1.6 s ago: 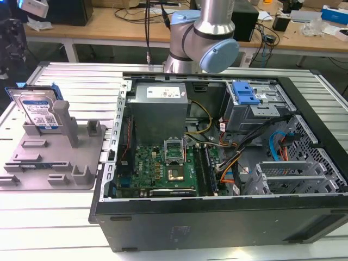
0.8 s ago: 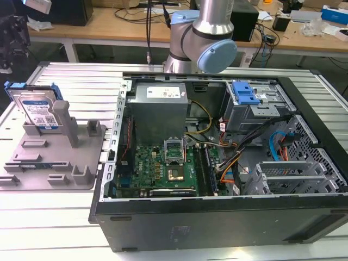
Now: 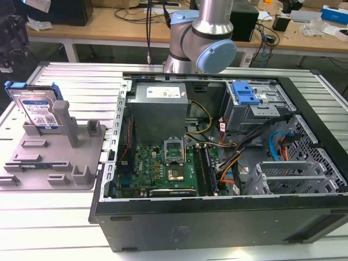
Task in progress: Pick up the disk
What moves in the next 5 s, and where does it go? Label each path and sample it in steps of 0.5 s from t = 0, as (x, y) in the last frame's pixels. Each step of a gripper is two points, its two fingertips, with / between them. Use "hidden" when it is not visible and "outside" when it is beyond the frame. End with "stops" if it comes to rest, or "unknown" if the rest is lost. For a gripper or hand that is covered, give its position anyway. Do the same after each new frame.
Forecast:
black two-finger gripper: (12, 80)/(22, 61) (11, 81)/(21, 62) (10, 82)/(19, 62) (9, 83)/(18, 63) (9, 84)/(18, 64) (9, 85)/(18, 65) (10, 86)/(19, 67) (11, 88)/(20, 69) (12, 90)/(20, 71) (13, 92)/(21, 73) (14, 94)/(22, 74)

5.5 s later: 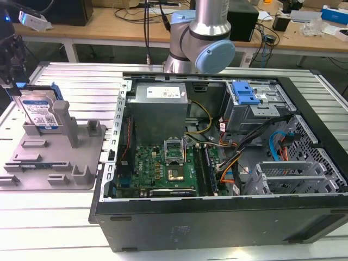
black two-finger gripper: (15, 95)/(23, 76) (16, 98)/(24, 79) (17, 99)/(25, 81) (18, 101)/(26, 82) (18, 101)/(26, 82) (18, 102)/(26, 83) (19, 103)/(27, 84) (19, 104)/(27, 85) (20, 104)/(27, 86) (21, 103)/(27, 88) (22, 103)/(26, 91)

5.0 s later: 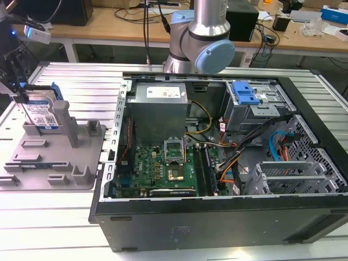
hard disk in blue caddy: (40, 109) (40, 109) (40, 109) (40, 109) (40, 109) (40, 108) (40, 108) (39, 105) (37, 101) (35, 95) (32, 87)
black two-finger gripper: (22, 103)/(26, 91) (22, 103)/(26, 91) (23, 103)/(26, 91) (23, 103)/(26, 91) (23, 103)/(26, 91) (23, 102)/(26, 91) (22, 102)/(26, 91) (20, 99)/(24, 88) (18, 93)/(21, 83) (14, 87)/(18, 76) (9, 78)/(13, 67)

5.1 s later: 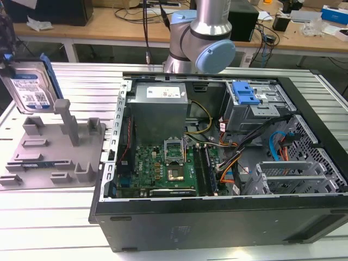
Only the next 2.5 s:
hard disk in blue caddy: (31, 86) (28, 77) (23, 66) (18, 53) (14, 42) (11, 34)
black two-finger gripper: (8, 76)/(12, 65) (3, 67)/(8, 56) outside outside outside outside

